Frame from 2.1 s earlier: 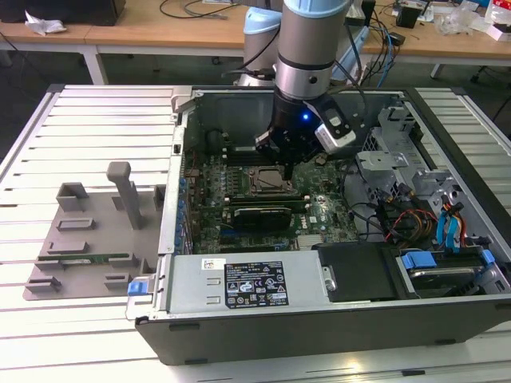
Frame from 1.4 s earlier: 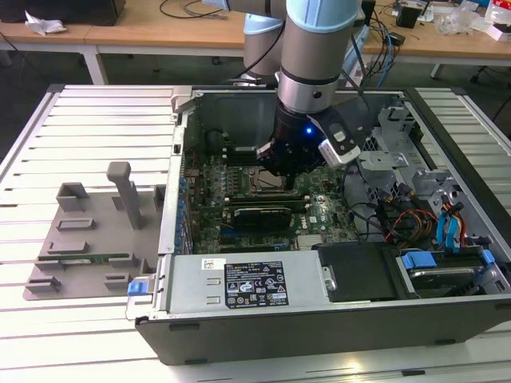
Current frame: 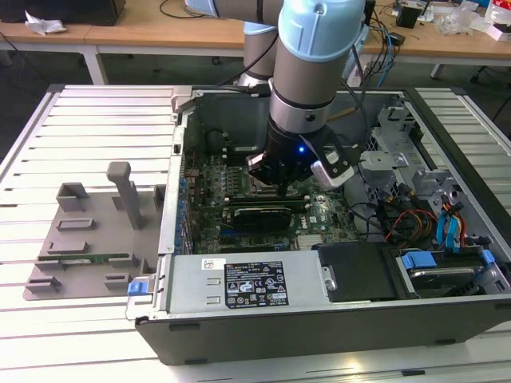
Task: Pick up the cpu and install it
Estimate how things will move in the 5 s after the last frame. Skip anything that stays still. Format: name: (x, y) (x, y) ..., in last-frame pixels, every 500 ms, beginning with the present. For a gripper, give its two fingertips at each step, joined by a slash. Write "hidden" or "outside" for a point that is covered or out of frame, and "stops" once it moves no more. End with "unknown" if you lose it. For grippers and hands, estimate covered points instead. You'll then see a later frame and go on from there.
metal CPU socket lever: (285, 183) (283, 183) (280, 184) (278, 185) (276, 187) (275, 188) (274, 189) (273, 190) stops
gripper: (280, 197)/(280, 197) (277, 193)/(277, 193) (274, 193)/(274, 193) (272, 196)/(271, 196) (271, 198)/(270, 198) (270, 199)/(269, 199) (269, 200)/(269, 200) (268, 201)/(268, 201) (268, 202)/(267, 202) (261, 203)/(261, 203) (251, 202)/(251, 202)

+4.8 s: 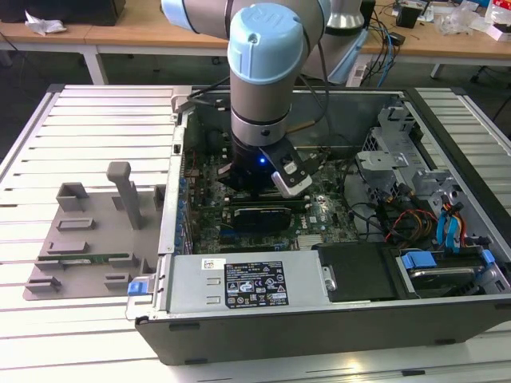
gripper: (253, 202)/(253, 202) (251, 202)/(250, 202) (250, 201)/(250, 201) (250, 199)/(249, 199) (247, 198)/(247, 198) (247, 196)/(247, 196) (250, 194)/(250, 194) (260, 191)/(260, 191) (270, 188)/(270, 188) (274, 178)/(274, 178) (275, 171)/(275, 171)

